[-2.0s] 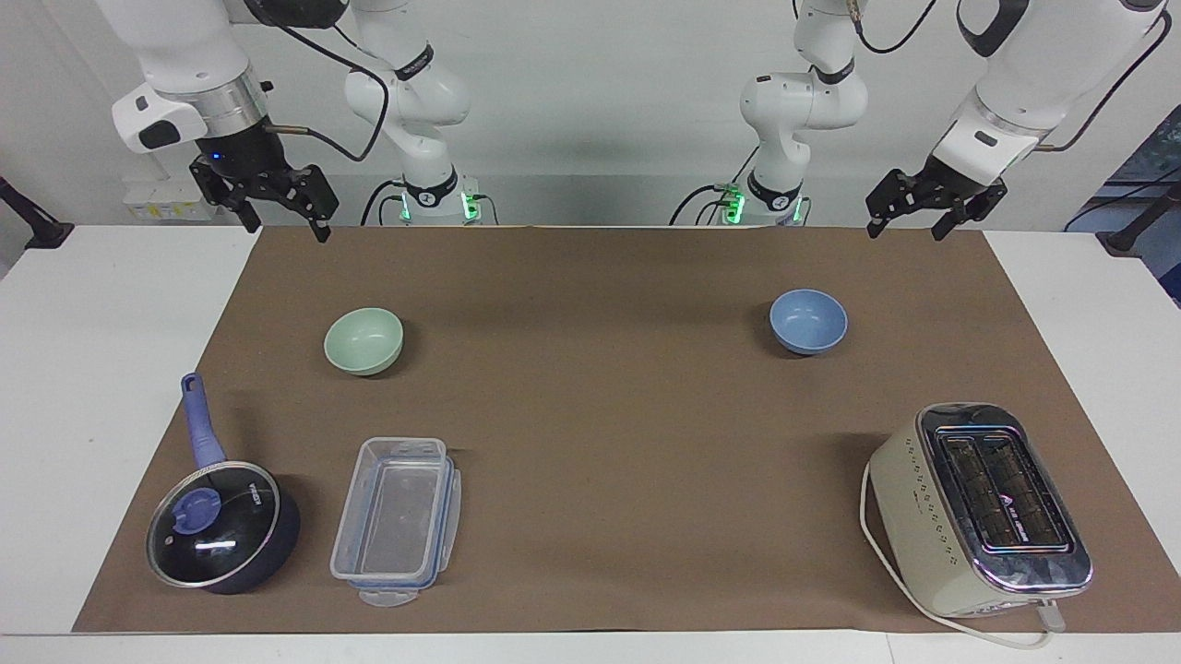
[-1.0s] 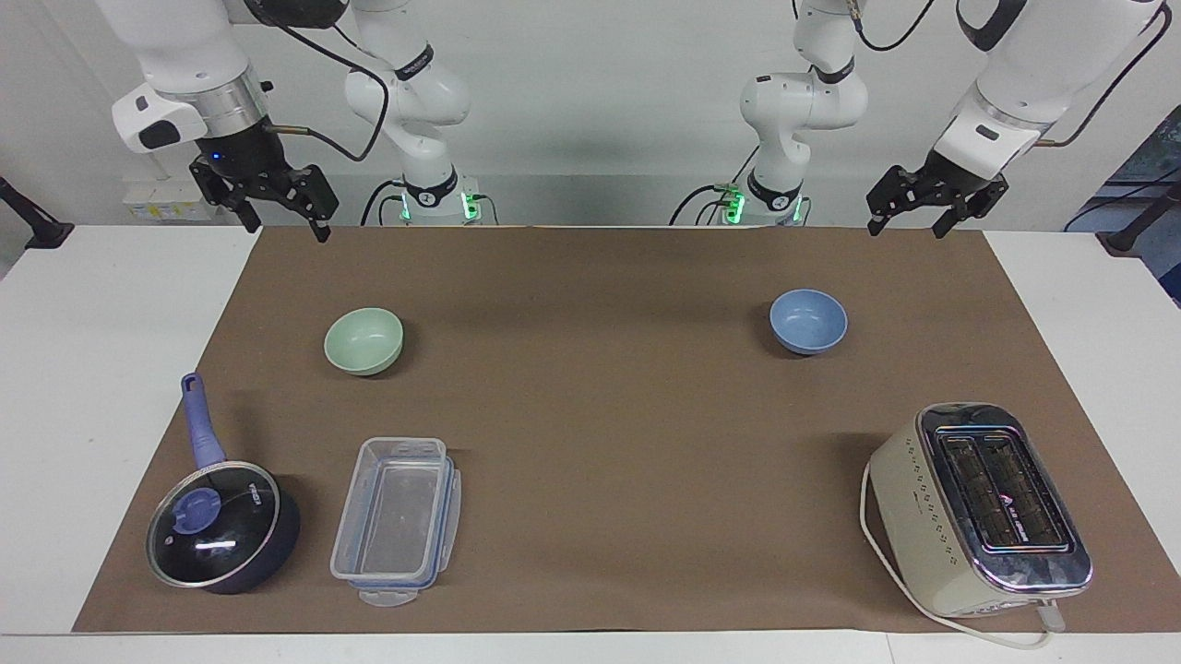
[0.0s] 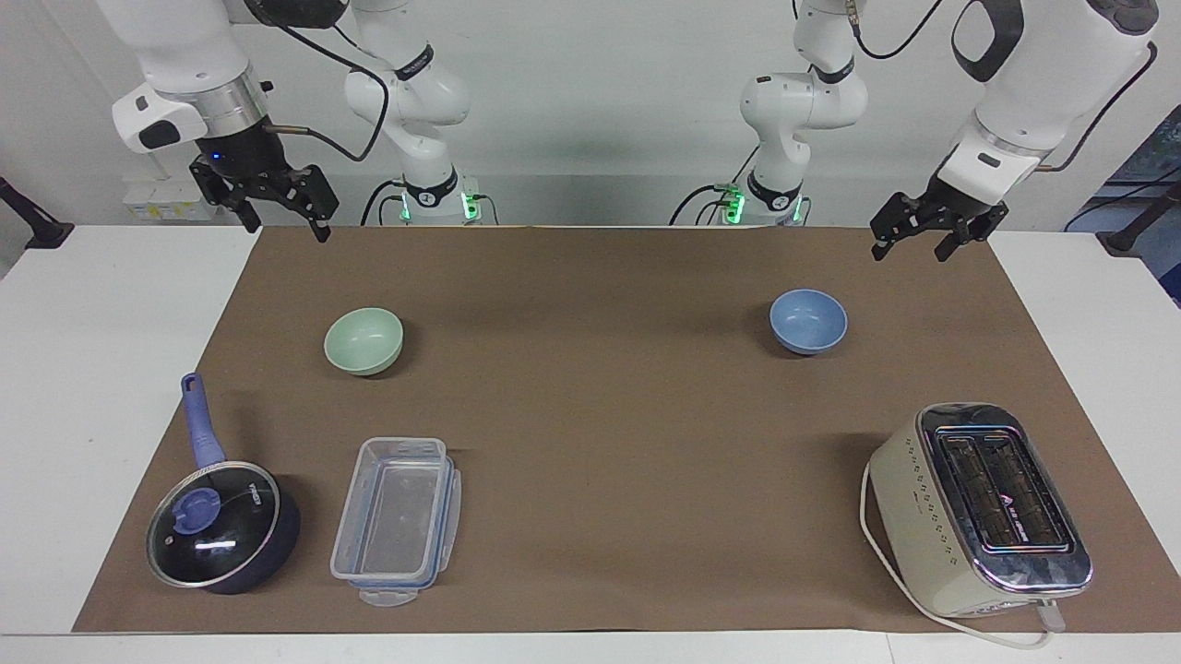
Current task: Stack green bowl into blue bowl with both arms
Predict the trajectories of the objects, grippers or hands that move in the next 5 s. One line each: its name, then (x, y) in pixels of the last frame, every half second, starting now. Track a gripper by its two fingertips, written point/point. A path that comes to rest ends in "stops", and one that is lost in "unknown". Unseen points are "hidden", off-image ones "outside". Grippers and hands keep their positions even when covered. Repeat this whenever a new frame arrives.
blue bowl: (808, 321) (808, 321) (808, 321) (808, 321) (811, 320) (819, 315) (794, 304) (694, 305) (625, 314) stops
robot's left gripper: (881, 255)/(940, 255) (899, 272)/(956, 276) (893, 282)/(946, 293) (864, 305)/(910, 316) (843, 322)/(865, 327) (856, 323)/(858, 324) (838, 311)/(840, 312) (723, 309)/(724, 309) (654, 317)/(664, 318) (707, 332)/(752, 332) (810, 318)/(863, 319)

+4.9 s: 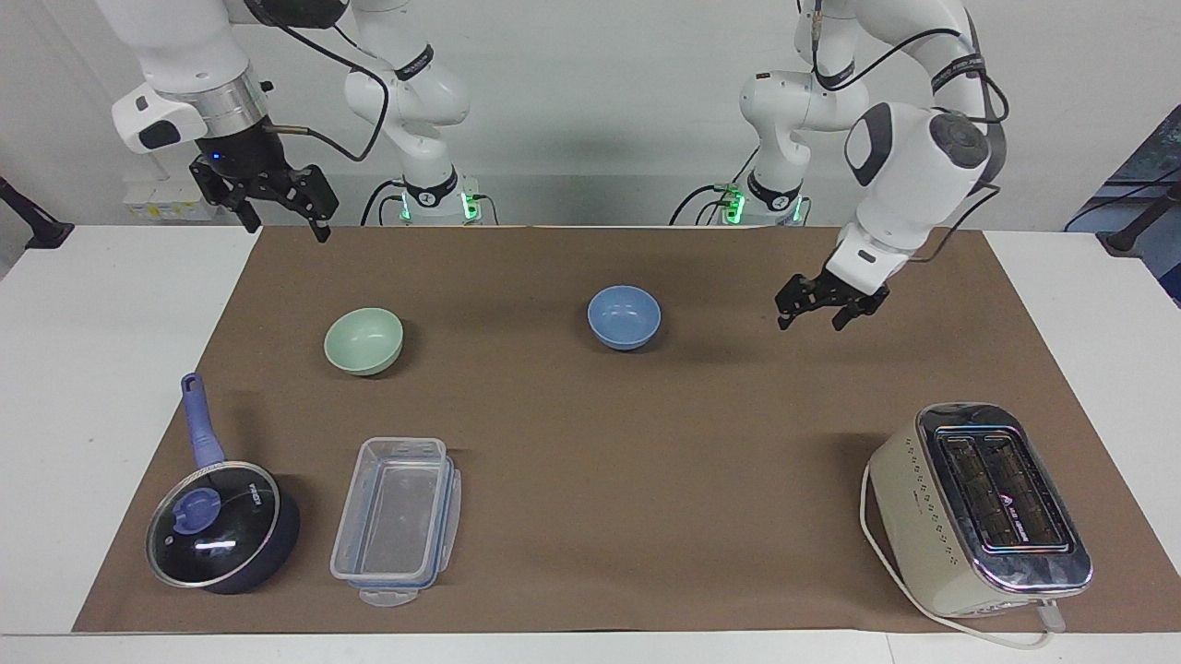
robot's left gripper: (785, 327)/(836, 327) (889, 280)/(949, 281) (906, 250)/(970, 250) stops
robot's right gripper: (257, 228)/(322, 237) (257, 228)/(322, 237) (257, 228)/(322, 237) (257, 228)/(322, 237) (257, 228)/(322, 237) (257, 228)/(322, 237) (251, 234)/(316, 243) (272, 279)/(335, 285) (288, 329)/(345, 330) (305, 347)/(356, 347) (314, 350)/(362, 347)

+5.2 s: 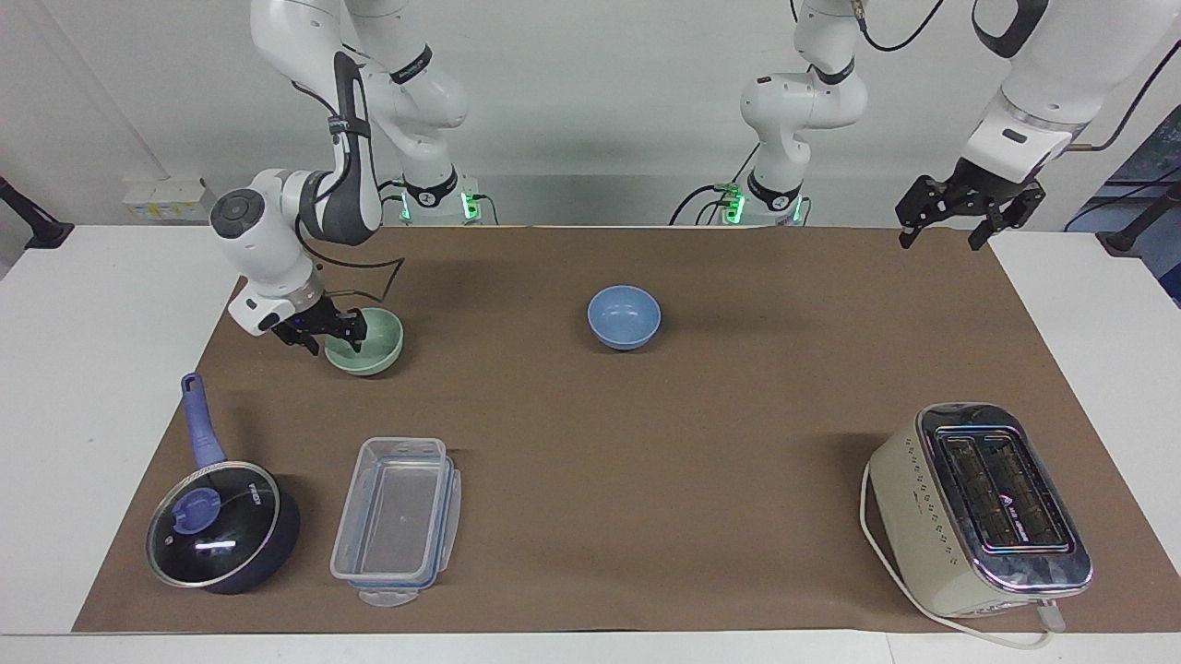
green bowl: (364, 341) (371, 338) (433, 312) (546, 302) (607, 303) (624, 309) stops
robot's right gripper: (317, 351)/(358, 348) (334, 339)/(337, 339) (396, 319)/(398, 318) (510, 304)/(512, 304) (574, 310)/(576, 310) (589, 312)/(591, 312) (575, 317)/(604, 313) (476, 304)/(529, 305) (351, 291)/(406, 295) (288, 279)/(352, 288) (270, 246)/(335, 256)

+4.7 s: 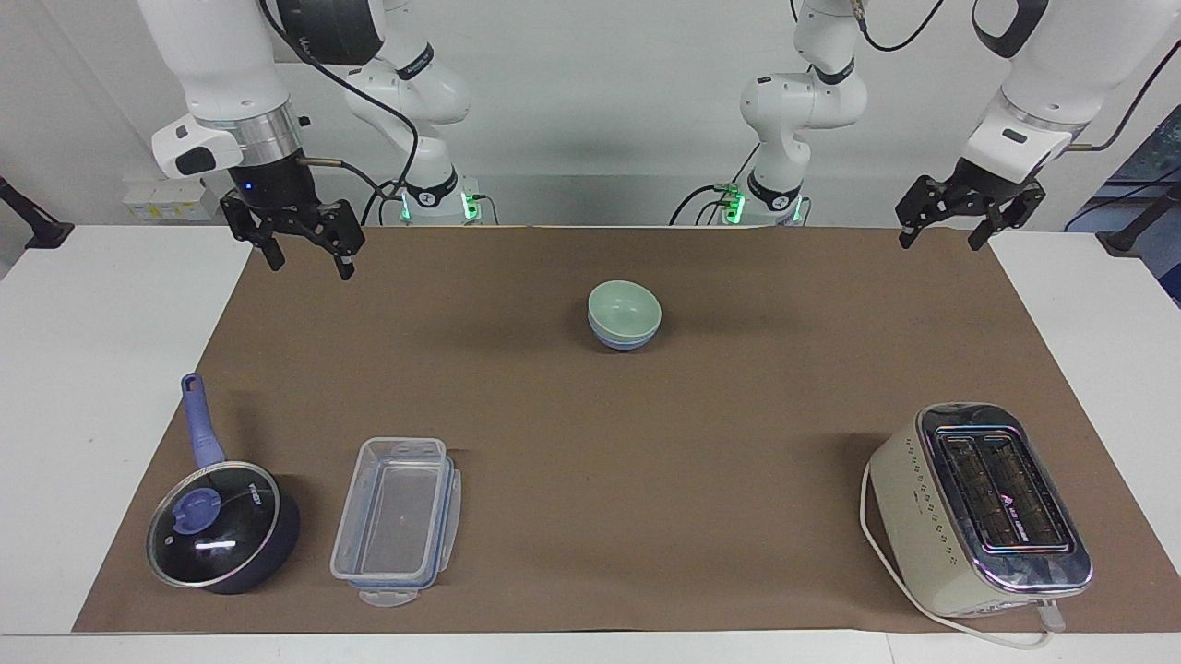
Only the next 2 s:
robot's right gripper: (281, 266)/(346, 275) (270, 245)/(335, 255) (281, 243)/(345, 253) stops

